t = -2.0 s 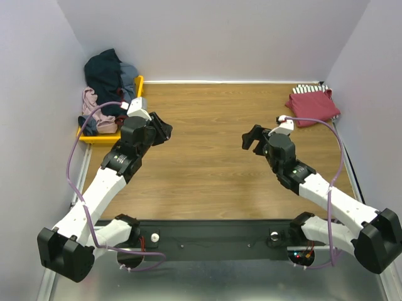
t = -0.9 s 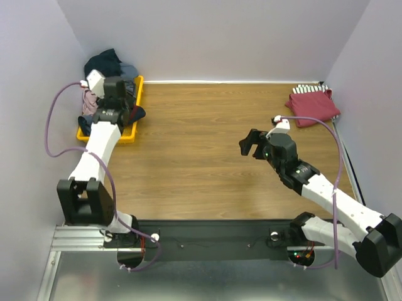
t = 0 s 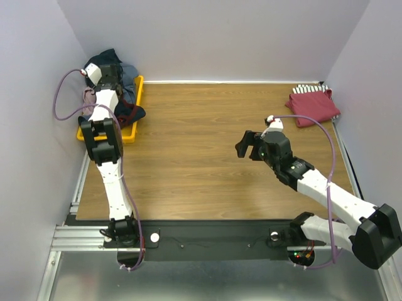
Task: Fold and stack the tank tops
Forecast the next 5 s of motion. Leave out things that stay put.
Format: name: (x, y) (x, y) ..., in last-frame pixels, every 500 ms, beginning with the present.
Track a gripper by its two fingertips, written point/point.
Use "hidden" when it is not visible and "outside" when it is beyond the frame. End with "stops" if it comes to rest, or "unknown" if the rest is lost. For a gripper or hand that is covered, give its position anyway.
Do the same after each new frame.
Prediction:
navy tank top with maroon trim: (109, 87) (109, 87) (112, 88) (117, 87) (137, 71) (167, 87) (184, 137) (177, 146) (174, 149) (195, 154) (236, 158)
robot's left gripper: (109, 97)/(114, 92) (111, 97)/(112, 95) (110, 90)/(110, 90) (92, 55)/(92, 55) (111, 22)/(111, 22) (160, 26)/(160, 26) (174, 75)/(177, 73) (159, 105)/(165, 100) (155, 160)/(158, 157) (164, 157)/(164, 157) (192, 158)/(200, 156)
robot's right gripper: (236, 145)/(255, 146) (236, 146)/(255, 147) (235, 147)/(254, 148) (235, 147)/(254, 148) (234, 135)/(254, 137) (241, 119)/(261, 121) (237, 136)/(257, 138) (216, 162)/(233, 161) (200, 159)/(205, 159) (238, 130)/(238, 130) (255, 127)/(255, 127)

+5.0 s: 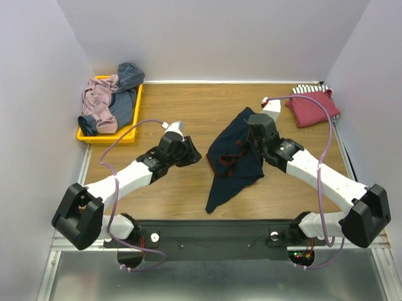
navy tank top with maroon trim: (236, 158) (236, 158) (234, 151) (218, 144) (211, 142) (210, 141) (209, 141) (209, 139) (206, 145) stops
robot's left gripper: (192, 158)/(200, 156) (219, 158)/(228, 160) (212, 124)/(212, 124) (167, 77)/(168, 76) (162, 91)/(172, 85) (190, 175)/(194, 175) (198, 194)/(207, 194) (188, 174)/(188, 174) (163, 177)/(163, 177) (161, 182)/(166, 178) (161, 190)/(167, 186)
robot's right gripper: (255, 127)/(255, 127) (255, 128)/(255, 128) (257, 129)/(257, 129) (267, 132)/(267, 132) (266, 140)/(266, 140) (266, 143)/(266, 143) (264, 143)/(264, 143) (265, 142)/(265, 142) (268, 149)/(268, 149) (263, 149)/(277, 152) (267, 149)/(281, 152)

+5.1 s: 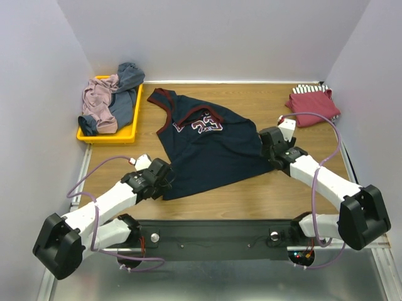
navy tank top with maroon trim: (207, 147) (206, 146) (205, 145) (204, 144) (202, 134) (200, 124) (200, 95) (202, 105) (210, 96) (210, 45) (209, 69)
robot's left gripper: (162, 191)/(167, 188) (164, 194)/(168, 192) (155, 180)/(155, 180) (147, 168)/(147, 168) (149, 165)/(149, 165) (150, 142)/(150, 142) (112, 59)/(112, 59) (90, 23)/(90, 23) (148, 2)/(148, 2) outside (147, 87)/(147, 87)
robot's right gripper: (269, 149)/(283, 152) (270, 150)/(284, 154) (267, 153)/(281, 156) (259, 169)/(272, 172) (259, 181)/(261, 181) (263, 131)/(263, 131) (301, 32)/(301, 32) (325, 7)/(325, 7) (277, 9)/(277, 9) outside (278, 86)/(278, 86)

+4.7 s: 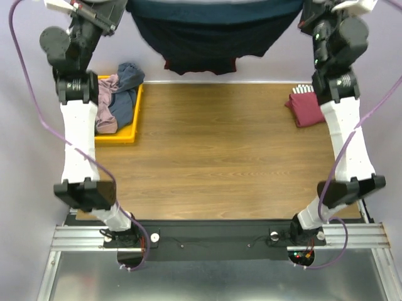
navy tank top with maroon trim: (211, 31) (208, 94) (207, 136) (208, 138) (208, 139) (208, 139) (215, 137) (221, 135) stops
robot's left gripper: outside (158, 144)/(158, 144) (161, 174)/(161, 174) (162, 182)/(162, 182) (154, 181)/(160, 175) (158, 156)/(163, 150) (162, 151)/(167, 146) (158, 140)/(162, 135) (158, 120)/(162, 117) (156, 123)/(160, 121) (157, 122)/(161, 120)
robot's right gripper: outside (270, 144)/(270, 144) (268, 174)/(268, 174) (271, 168)/(278, 174) (264, 167)/(274, 173) (250, 166)/(262, 171) (265, 151)/(275, 158) (258, 144)/(269, 150) (196, 180)/(206, 178) (185, 199)/(196, 194) (183, 195)/(193, 190)

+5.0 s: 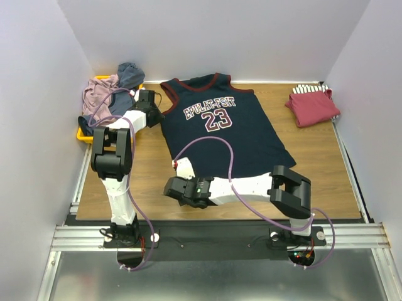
robot's left gripper: (157, 122)/(161, 120) (158, 123)/(161, 121) (159, 119)/(159, 119) (158, 118)/(159, 118) (156, 125)/(160, 123) (151, 124)/(155, 121) (153, 126)/(156, 123) (154, 126)/(157, 124) (154, 126)/(159, 123) (159, 126)/(159, 126) (155, 126)/(155, 126)
robot's right gripper: (183, 195)/(193, 190) (192, 195)/(193, 195) (193, 189)/(193, 189) (192, 195)/(192, 195) (189, 202)/(190, 202) (185, 200)/(194, 193) (183, 204)/(191, 197) (181, 208)/(188, 204) (188, 200)/(188, 200) stops

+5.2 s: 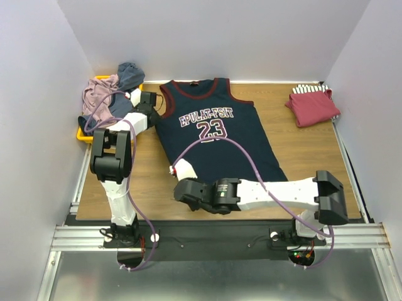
robot's left gripper: (153, 121)/(153, 121) (151, 121)/(151, 121) (164, 107)/(164, 107) (195, 107)/(195, 107) (200, 109)/(200, 109) (196, 107)/(201, 105) (197, 96)/(202, 94) (197, 108)/(203, 107) (198, 110)/(204, 108) (200, 111)/(206, 110) (203, 111)/(203, 111)
robot's right gripper: (188, 199)/(188, 199) (176, 218)/(176, 218) (196, 195)/(196, 195) (222, 194)/(222, 194) (230, 197)/(233, 196) (224, 191)/(235, 190) (228, 186)/(239, 185) (235, 184)/(244, 184) (233, 184)/(241, 185) (235, 187)/(242, 188) (235, 187)/(239, 188)

